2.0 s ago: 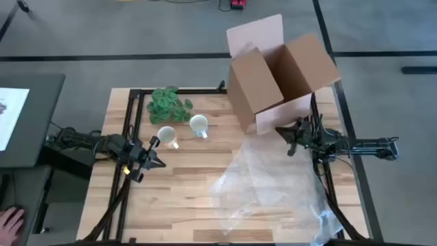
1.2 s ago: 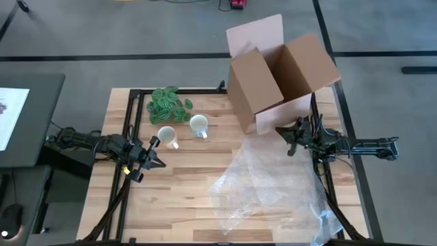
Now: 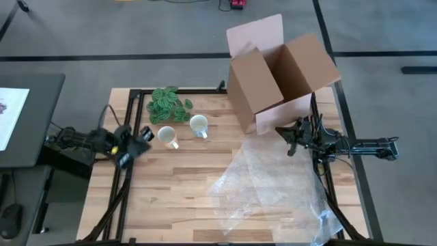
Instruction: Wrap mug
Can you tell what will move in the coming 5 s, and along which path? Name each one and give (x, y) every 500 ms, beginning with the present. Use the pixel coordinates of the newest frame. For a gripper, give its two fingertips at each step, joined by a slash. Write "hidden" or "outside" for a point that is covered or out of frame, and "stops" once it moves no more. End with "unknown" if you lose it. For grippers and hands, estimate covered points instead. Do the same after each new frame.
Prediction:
blue patterned mug: (199, 126) (199, 126) (199, 126) (200, 127) (201, 129) hidden hidden hidden hidden (207, 143) (205, 141)
clear bubble wrap sheet: (280, 183) (280, 183) (280, 183) (280, 183) (280, 183) (280, 183) (280, 183) (280, 183) (280, 183) (268, 186) (247, 187)
left gripper: (150, 146)/(149, 148) (179, 130)/(177, 133) (199, 124)/(193, 129) (206, 126)/(197, 131) (206, 130)/(200, 134) (208, 135)/(204, 137) (210, 146)/(207, 148) (210, 156)/(207, 158) (210, 161)/(207, 163) (207, 152)/(204, 155) (202, 144)/(199, 147)
right gripper: (275, 128)/(276, 130) (275, 128)/(276, 130) (275, 128)/(276, 130) (275, 128)/(276, 130) (275, 128)/(276, 130) (276, 126)/(277, 128) (284, 150)/(285, 152) (288, 191)/(293, 195) (282, 210)/(288, 217) (270, 207)/(274, 212) (246, 196)/(248, 199)

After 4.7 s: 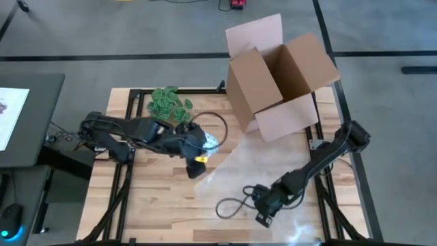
blue patterned mug: (207, 143) (204, 140) (201, 136) (198, 141) (203, 151) (205, 168) hidden hidden hidden hidden hidden
clear bubble wrap sheet: (259, 187) (239, 187) (218, 187) (209, 190) (215, 192) (224, 191) (228, 188) (233, 182) (235, 178) stops
clear bubble wrap sheet: (252, 186) (253, 184) (254, 183) (255, 182) (257, 183) (259, 184) (261, 184) (263, 187) stops
left gripper: (204, 146)/(201, 148) (200, 142)/(198, 145) (196, 139)/(194, 143) (193, 143)/(191, 147) (200, 152)/(197, 156) (201, 168)/(198, 171) (196, 179)/(193, 182) (195, 173)/(191, 176) (202, 168)/(198, 171) (209, 176)/(204, 179) (208, 173)/(200, 180)
right gripper: (266, 204)/(268, 206) (233, 192)/(235, 194) (201, 179)/(202, 182) (230, 171)/(232, 174) (259, 173)/(261, 175) (273, 176)/(276, 179) (275, 179)/(277, 182) (273, 184)/(275, 187) (275, 183)/(277, 186) (274, 177)/(276, 180) (275, 176)/(279, 181)

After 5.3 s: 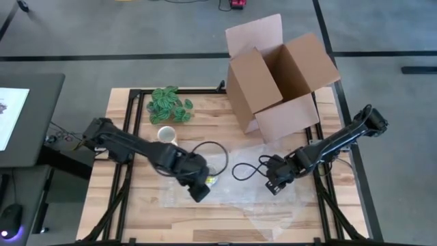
clear bubble wrap sheet: (232, 176) (232, 175) (232, 175) (234, 175) (232, 175) (224, 175) (215, 174) (204, 173) (197, 176) stops
left gripper: (207, 169)/(198, 180) (180, 186)/(170, 196) (170, 191)/(160, 201) (170, 191)/(160, 201) (170, 191)/(160, 200) (171, 191)/(161, 200) (168, 186)/(158, 196) (160, 175)/(152, 186) (154, 169)/(146, 181) (150, 170)/(142, 182) (146, 172)/(139, 184)
right gripper: (278, 174)/(284, 182) (283, 172)/(290, 184) (283, 172)/(291, 184) (283, 176)/(290, 186) (279, 177)/(281, 180) (266, 182)/(268, 184) (235, 170)/(236, 173) (196, 185)/(197, 187) (179, 191)/(181, 193) (183, 191)/(186, 193) (192, 188)/(196, 190)

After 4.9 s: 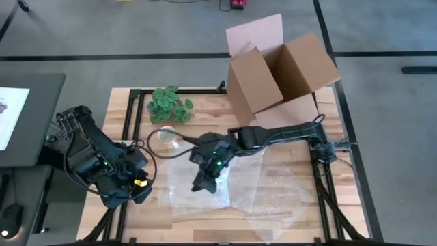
left gripper: (146, 172)/(139, 184) (148, 172)/(141, 183) (152, 169)/(152, 179) (153, 168)/(157, 177) stops
right gripper: (191, 189)/(195, 191) (201, 178)/(204, 180) (206, 174)/(208, 176) (207, 173)/(209, 175) (207, 172)/(210, 174) (207, 172)/(210, 174) (205, 173)/(208, 175) (205, 174)/(207, 176) (206, 172)/(208, 174) (204, 171)/(207, 173) (206, 175)/(209, 177)

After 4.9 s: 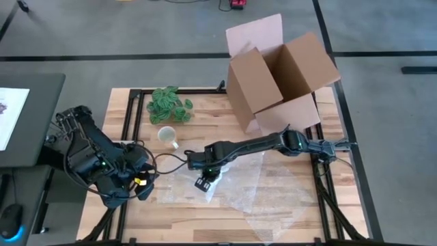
blue patterned mug: (208, 176) (208, 176) (208, 176) (208, 176) (208, 176) (208, 176) (209, 182) (202, 187) (191, 183) (201, 185) (207, 187)
clear bubble wrap sheet: (197, 174) (197, 174) (197, 174) (197, 174) (197, 174) (197, 174) (201, 181) (202, 192) (197, 191) (200, 189) (203, 189)
left gripper: (154, 167)/(159, 176) (156, 168)/(160, 176) (156, 168)/(161, 176) (157, 168)/(162, 176) (158, 169)/(163, 178) (154, 181)/(153, 191) (154, 189)/(149, 200) (151, 191)/(145, 204) (142, 192)/(136, 204) (142, 192)/(136, 205) (154, 191)/(146, 204)
right gripper: (206, 175)/(208, 177) (208, 174)/(210, 176) (207, 174)/(210, 176) (206, 174)/(209, 176) (210, 170)/(214, 173) (210, 171)/(215, 174) (213, 177)/(217, 179) (209, 179)/(212, 182) (201, 173)/(204, 177) (207, 176)/(210, 179) (212, 179)/(215, 182)

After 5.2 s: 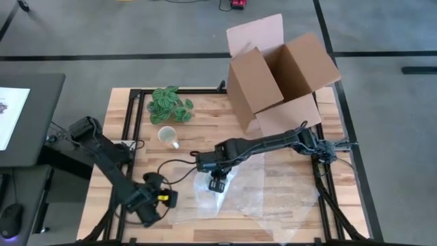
left gripper: (165, 190)/(156, 203) (170, 189)/(162, 202) (167, 191)/(163, 197) (167, 190)/(164, 194) (169, 189)/(167, 191) (171, 188)/(169, 190) (173, 187)/(172, 189) (181, 185)/(179, 187) (190, 182)/(189, 185) (196, 179)/(195, 182) (199, 177)/(197, 180)

